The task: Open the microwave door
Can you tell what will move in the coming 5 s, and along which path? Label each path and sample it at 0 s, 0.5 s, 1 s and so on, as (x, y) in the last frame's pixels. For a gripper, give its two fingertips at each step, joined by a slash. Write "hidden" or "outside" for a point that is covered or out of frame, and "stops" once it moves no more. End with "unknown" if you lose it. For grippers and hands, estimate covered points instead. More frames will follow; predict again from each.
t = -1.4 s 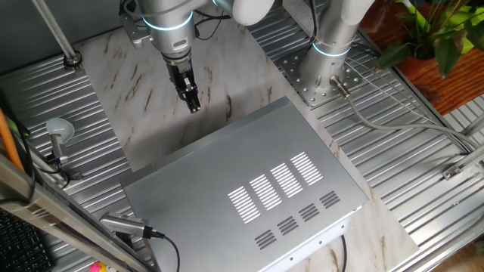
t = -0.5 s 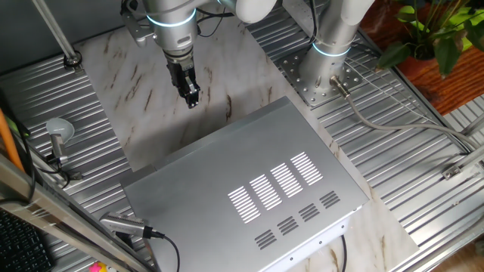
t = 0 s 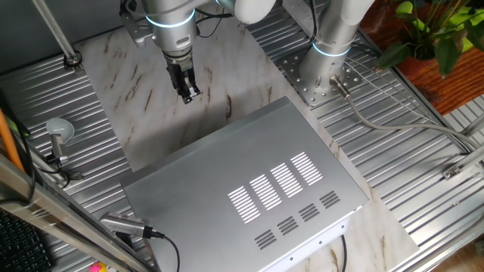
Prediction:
gripper: (187, 101)/(186, 100) (186, 101)/(186, 101) (186, 101)/(186, 101) (188, 100)/(188, 100) (188, 103)/(184, 99) (173, 107)/(173, 107) (168, 116)/(168, 116) (166, 126)/(166, 126) (170, 139)/(170, 139) stops

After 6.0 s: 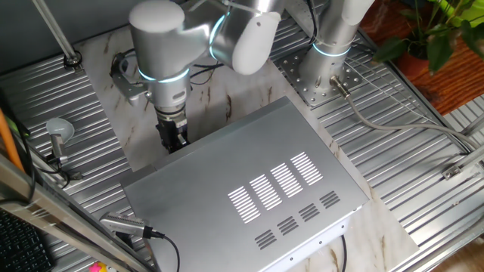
gripper: (182, 166)/(174, 157) (181, 164)/(173, 155) (181, 162)/(173, 153) (181, 162)/(173, 153) (174, 168)/(166, 160) (173, 169)/(165, 161) (171, 164)/(163, 156) (171, 165)/(163, 157) (171, 167)/(164, 159) (172, 168)/(165, 160) (174, 170)/(167, 162)

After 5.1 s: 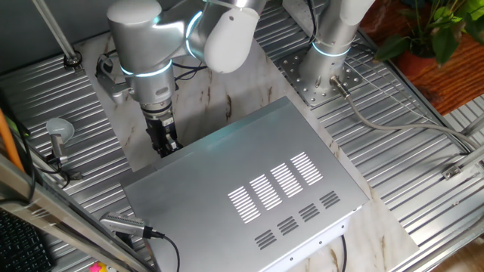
gripper: (174, 170)/(167, 162) (177, 170)/(169, 162) (182, 165)/(174, 157) (182, 165)/(174, 157) (179, 167)/(171, 158) (177, 168)/(169, 159) (175, 160)/(170, 155) (174, 160)/(170, 156) (174, 161)/(170, 158) (175, 166)/(164, 157) (175, 166)/(164, 157)

